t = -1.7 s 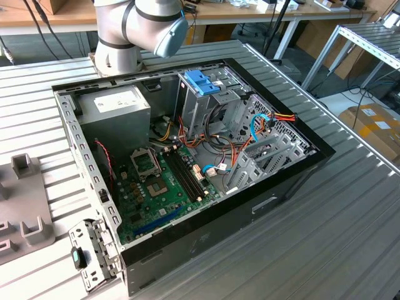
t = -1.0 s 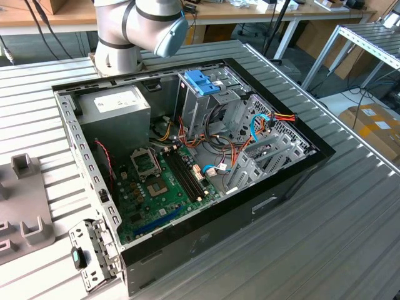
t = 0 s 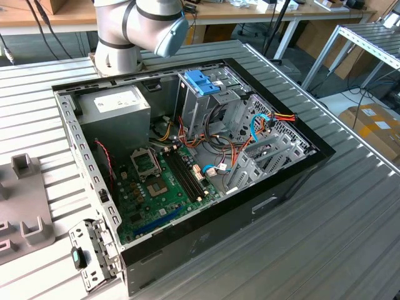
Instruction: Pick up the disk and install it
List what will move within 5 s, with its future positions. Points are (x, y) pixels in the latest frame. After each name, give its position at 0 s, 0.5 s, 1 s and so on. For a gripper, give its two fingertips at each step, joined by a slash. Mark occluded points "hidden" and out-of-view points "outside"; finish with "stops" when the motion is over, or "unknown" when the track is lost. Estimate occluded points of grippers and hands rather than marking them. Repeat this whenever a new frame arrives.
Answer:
hard disk in blue caddy: hidden hidden hidden hidden hidden (2, 82) (3, 80) (4, 76) (5, 72) (6, 68) (7, 64)

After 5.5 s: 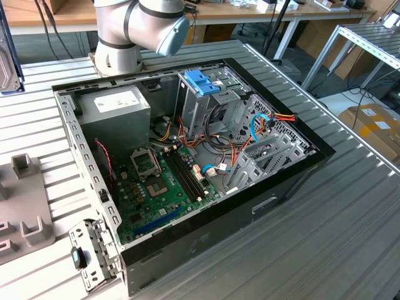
hard disk in blue caddy: (8, 60) (9, 56) (11, 52) (13, 49) (15, 47) (16, 46) (17, 45) (18, 44) (20, 43) (21, 43) (24, 42)

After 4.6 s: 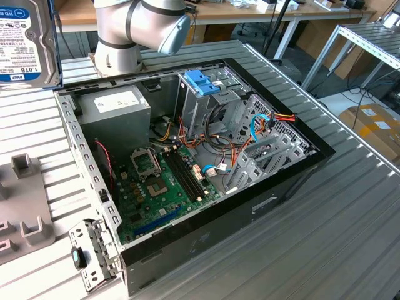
hard disk in blue caddy: (21, 43) (24, 42) (26, 41) (29, 41) (35, 40) (42, 40) (49, 39) (55, 39) (61, 39) (65, 38) (68, 38)
gripper: outside outside outside outside outside (1, 5)/(3, 19) (22, 6)/(26, 19) (26, 6)/(30, 18) (30, 6)/(34, 18) (35, 6)/(39, 18) (40, 6)/(44, 18)

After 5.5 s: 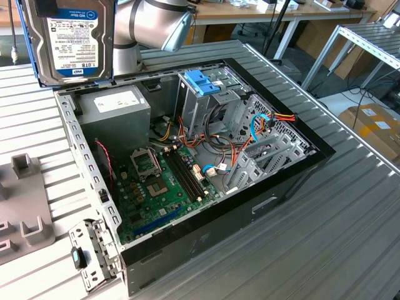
hard disk in blue caddy: (72, 37) (75, 37) (79, 37) (83, 37) (86, 37) (89, 36) (93, 36) (97, 36) (99, 36) (101, 36) (104, 35)
gripper: (43, 6)/(48, 18) (47, 6)/(52, 18) (51, 5)/(56, 18) (56, 6)/(60, 18) (60, 6)/(64, 18) (63, 6)/(68, 17) (67, 6)/(72, 17) (70, 6)/(75, 17) (74, 6)/(79, 17) (77, 6)/(82, 17) (80, 6)/(85, 17)

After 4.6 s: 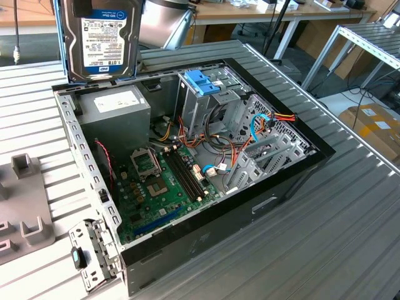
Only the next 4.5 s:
hard disk in blue caddy: (102, 36) (105, 35) (108, 35) (112, 35) (115, 35) (118, 35) (121, 34) (124, 34) stops
gripper: (77, 6)/(83, 17) (81, 6)/(86, 17) (84, 6)/(89, 17) (87, 6)/(93, 17) (91, 6)/(97, 17) (94, 6)/(100, 17) (98, 6)/(104, 17) (101, 6)/(107, 17) stops

